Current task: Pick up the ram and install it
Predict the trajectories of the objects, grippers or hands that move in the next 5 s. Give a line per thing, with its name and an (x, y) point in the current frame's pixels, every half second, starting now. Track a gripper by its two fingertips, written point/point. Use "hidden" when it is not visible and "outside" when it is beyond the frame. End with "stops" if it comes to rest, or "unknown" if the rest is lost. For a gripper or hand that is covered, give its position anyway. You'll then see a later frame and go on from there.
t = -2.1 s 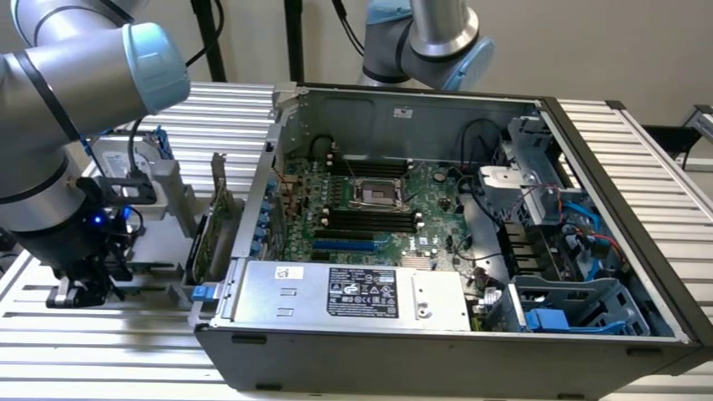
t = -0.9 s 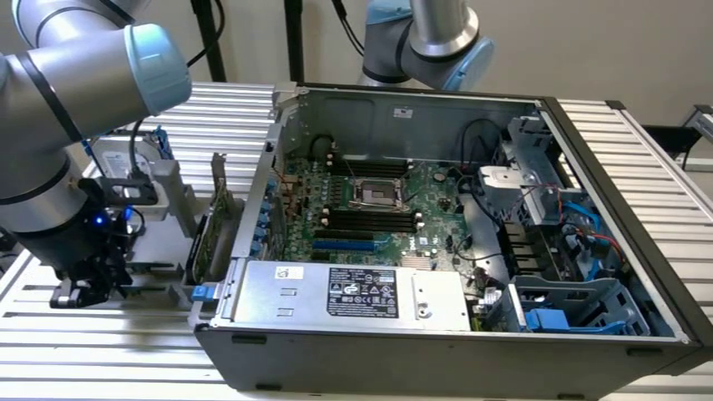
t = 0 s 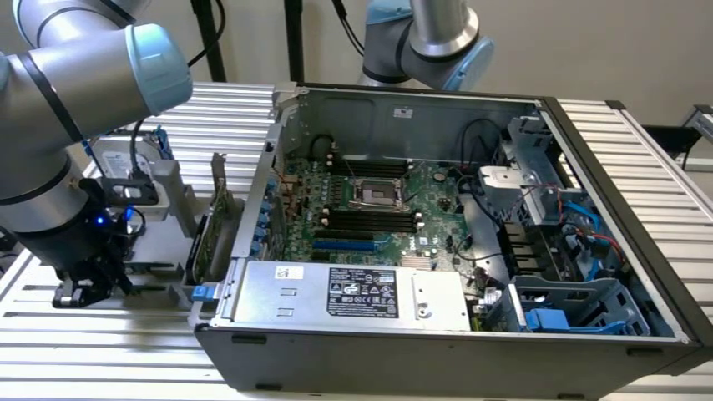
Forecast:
green RAM stick: (117, 286) (117, 286) (117, 286) (117, 286) (117, 286) (117, 286) (116, 286) (114, 284) (109, 278) (102, 271) (96, 262)
gripper: (123, 285)/(119, 296) (122, 288)/(120, 293) (122, 289)/(120, 292) (122, 289)/(120, 292) (122, 289)/(121, 292) (122, 289)/(121, 291) (121, 288)/(120, 290) (119, 286)/(118, 288) (115, 280)/(114, 283) (108, 271)/(107, 274) (101, 260)/(99, 263)

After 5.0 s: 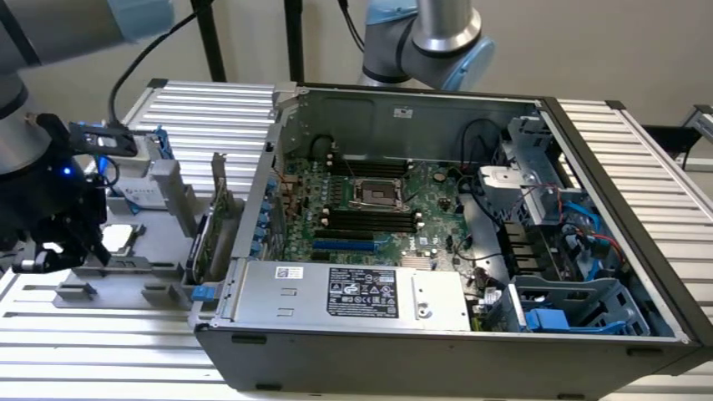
green RAM stick: (96, 262) (93, 251) (95, 240) (98, 227) (113, 217) (128, 206) (142, 196) (162, 191) (185, 191) (208, 190) (233, 190)
gripper: (101, 260)/(99, 263) (97, 249)/(95, 252) (97, 238)/(96, 240) (104, 225)/(103, 228) (116, 211)/(115, 214) (131, 197)/(130, 200) (151, 190)/(150, 193) (174, 187)/(173, 190) (197, 186)/(196, 189) (221, 186)/(220, 189) (244, 187)/(244, 190)

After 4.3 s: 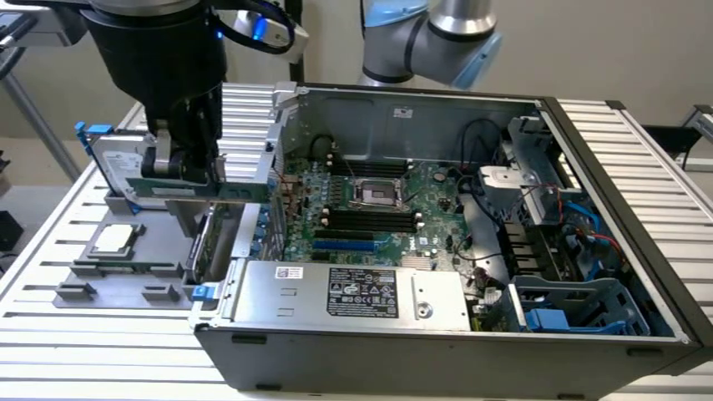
green RAM stick: (198, 190) (223, 190) (247, 190) (272, 190) (293, 187) (310, 182) (326, 175) (340, 168) (349, 160) (358, 154) (364, 152)
gripper: (212, 186)/(211, 189) (235, 187)/(234, 190) (258, 187)/(258, 190) (281, 187)/(281, 190) (305, 186)/(305, 189) (322, 181)/(322, 183) (336, 173)/(336, 176) (348, 166)/(348, 168) (358, 158)/(358, 160) (366, 151)/(366, 153) (372, 149)/(372, 151)

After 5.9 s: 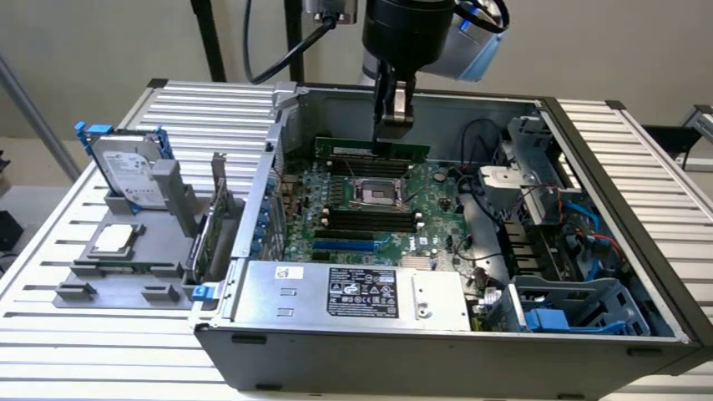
green RAM stick: (372, 149) (372, 149) (372, 149) (372, 151) (372, 154) (373, 158) (374, 163) (375, 168) (376, 173) (377, 178) (377, 183)
gripper: (380, 148)/(380, 150) (380, 148)/(380, 150) (380, 148)/(381, 150) (380, 148)/(381, 150) (379, 151)/(380, 153) (381, 155)/(381, 157) (382, 160)/(382, 162) (382, 166)/(382, 168) (382, 171)/(382, 172) (382, 175)/(383, 177) (383, 180)/(383, 182)

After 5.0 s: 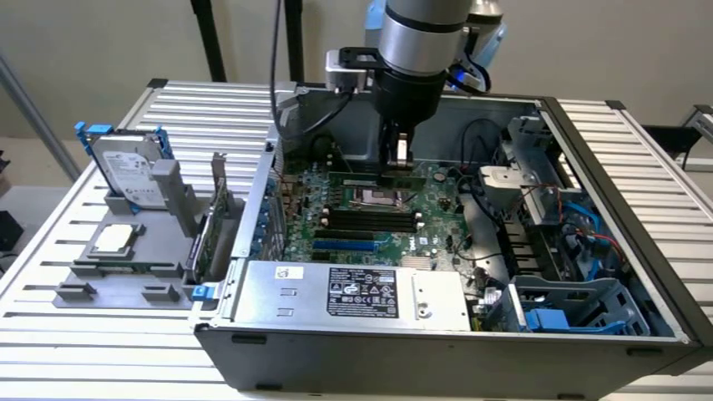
green RAM stick: (377, 183) (377, 185) (377, 188) (377, 191) (376, 195) (376, 200) (375, 204) (375, 209) stops
gripper: (383, 180)/(383, 182) (384, 184)/(384, 186) (384, 187)/(384, 189) (384, 191)/(384, 193) (385, 194)/(385, 196) (384, 198)/(384, 200) (382, 203)/(382, 204) (381, 207)/(381, 209) stops

